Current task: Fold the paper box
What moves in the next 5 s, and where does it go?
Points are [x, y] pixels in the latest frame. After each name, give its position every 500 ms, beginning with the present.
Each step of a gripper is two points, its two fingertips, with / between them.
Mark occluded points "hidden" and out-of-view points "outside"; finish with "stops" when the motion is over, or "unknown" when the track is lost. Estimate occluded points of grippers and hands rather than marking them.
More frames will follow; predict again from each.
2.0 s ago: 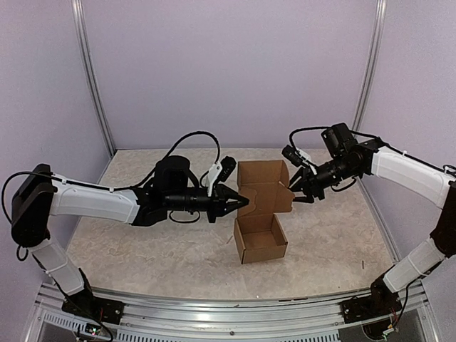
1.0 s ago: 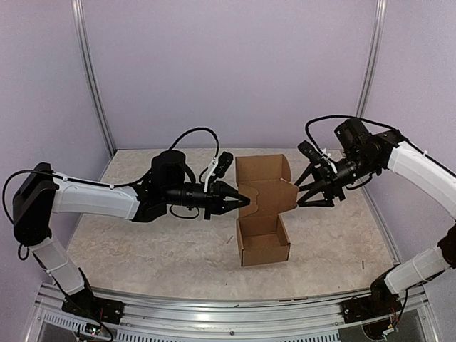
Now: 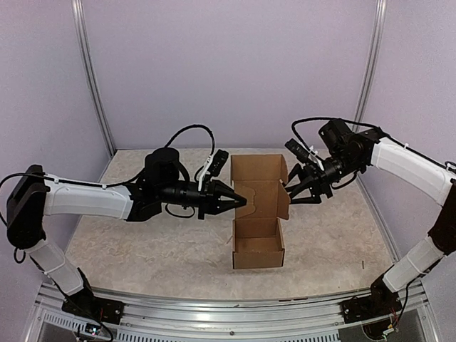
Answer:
brown cardboard box: [259, 211] [262, 210] [266, 209] [266, 210] [267, 211] [262, 209] [259, 206] [259, 204] [259, 207] [254, 221] [252, 228]
robot's left gripper: [245, 200]/[245, 201] [250, 202]/[250, 202] [256, 200]/[256, 202] [262, 199]/[262, 200] [262, 201]/[262, 202] [255, 201]/[255, 202] [252, 194]/[252, 195] [252, 193]/[253, 195] [253, 196]/[253, 196] [248, 212]/[248, 214] [246, 219]/[247, 221]
robot's right gripper: [286, 201]/[280, 191] [279, 200]/[274, 193] [274, 195]/[274, 195] [275, 195]/[274, 192] [274, 195]/[273, 195] [275, 202]/[272, 197] [274, 199]/[273, 198] [273, 198]/[272, 197] [274, 201]/[273, 198] [288, 183]/[286, 167] [267, 202]/[265, 189]

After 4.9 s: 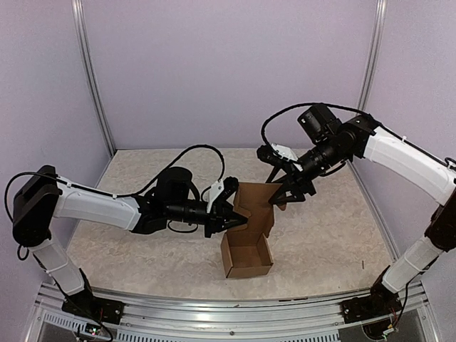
brown cardboard box: [252, 229] [252, 226] [250, 221] [248, 221] [247, 229] [246, 237] [244, 239] [246, 237] stops
robot's left gripper: [246, 218]/[247, 220] [246, 212]/[250, 223] [227, 214]/[236, 228] [225, 224]/[233, 235] [212, 225]/[221, 235] [205, 227]/[215, 237] [201, 228]/[211, 237] [217, 215]/[229, 223] [235, 218]/[246, 226] [230, 207]/[242, 216] [215, 242]/[227, 253]
robot's right gripper: [270, 202]/[267, 186] [265, 195]/[265, 195] [261, 192]/[261, 192] [254, 202]/[254, 202] [253, 218]/[253, 213] [251, 243]/[250, 225] [253, 266]/[248, 236] [253, 273]/[249, 244] [259, 261]/[255, 231] [274, 222]/[276, 198] [282, 233]/[277, 202]

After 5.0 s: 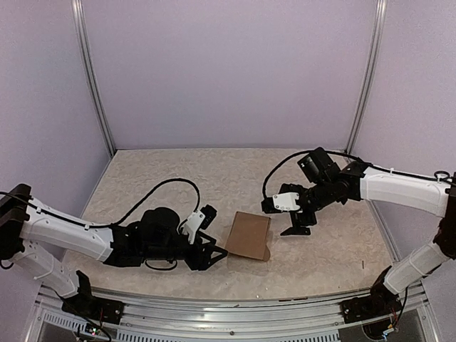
brown cardboard box: [248, 237] [248, 237] [250, 233] [259, 213] [264, 205] [263, 206] [261, 207] [261, 207] [263, 210] [268, 218] [269, 222]
robot's left gripper: [215, 241]/[227, 252] [213, 244]/[225, 254] [200, 236]/[214, 244] [191, 238]/[206, 244] [205, 227]/[221, 232] [219, 208]/[235, 212] [223, 182]/[237, 191] [237, 195]/[243, 208] [247, 197]/[251, 211] [253, 219]/[257, 234] [247, 180]/[257, 192]
robot's right gripper: [283, 234]/[277, 202] [265, 207]/[265, 194] [262, 219]/[262, 214] [273, 210]/[274, 209] [281, 225]/[283, 224] [280, 229]/[282, 225] [292, 217]/[296, 198] [295, 222]/[296, 200] [292, 217]/[293, 200] [293, 222]/[292, 206] [293, 224]/[292, 208]

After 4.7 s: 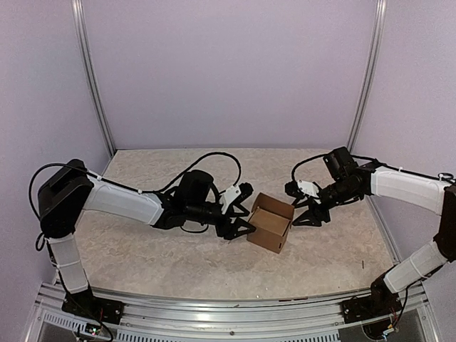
brown cardboard box: [271, 222] [268, 222] [266, 222] [263, 223] [263, 223] [262, 223] [261, 223] stops
robot's left gripper: [248, 214]/[254, 229] [250, 167]/[259, 174] [250, 192]/[257, 197] [251, 195]/[255, 198] [252, 198]/[252, 198] [252, 198]/[252, 198] [252, 198]/[252, 198] [251, 199]/[251, 199] [249, 199]/[249, 200] stops
robot's right gripper: [293, 224]/[292, 207] [292, 224]/[292, 207] [288, 222]/[289, 206] [285, 223]/[286, 206] [283, 222]/[283, 207] [282, 223]/[283, 209] [280, 225]/[281, 212] [279, 226]/[280, 212] [278, 226]/[279, 213] stops

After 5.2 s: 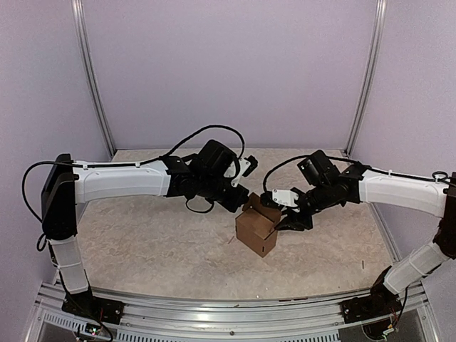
brown cardboard box: [258, 225] [257, 227] [257, 230] [258, 231] [258, 231] [258, 231] [257, 232] [255, 232] [255, 233] stops
robot's left gripper: [247, 201]/[247, 201] [246, 204]/[247, 204] [246, 206]/[247, 207] [245, 208]/[246, 208] [246, 209]/[246, 209] [245, 209]/[246, 209] [246, 210]/[246, 210] [240, 210]/[241, 210] [241, 211]/[241, 211] [241, 213]/[241, 213] [240, 216]/[241, 217]
robot's right gripper: [276, 229]/[276, 215] [276, 230]/[276, 216] [276, 234]/[275, 220] [279, 233]/[278, 221] [279, 230]/[279, 220] [279, 230]/[279, 220] [278, 232]/[277, 222] [278, 232]/[277, 222] [277, 232]/[276, 222] stops

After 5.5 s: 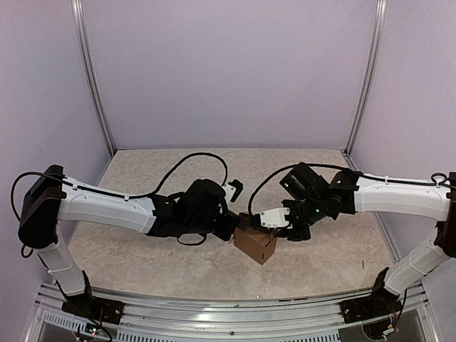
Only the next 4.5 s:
robot's left gripper: [238, 223]/[238, 223] [237, 223]/[237, 223] [237, 223]/[237, 223] [237, 223]/[238, 223] [237, 223]/[237, 223] [237, 222]/[237, 222] [223, 225]/[232, 231] [224, 212]/[237, 220] [217, 222]/[232, 229] [227, 236]/[239, 241]

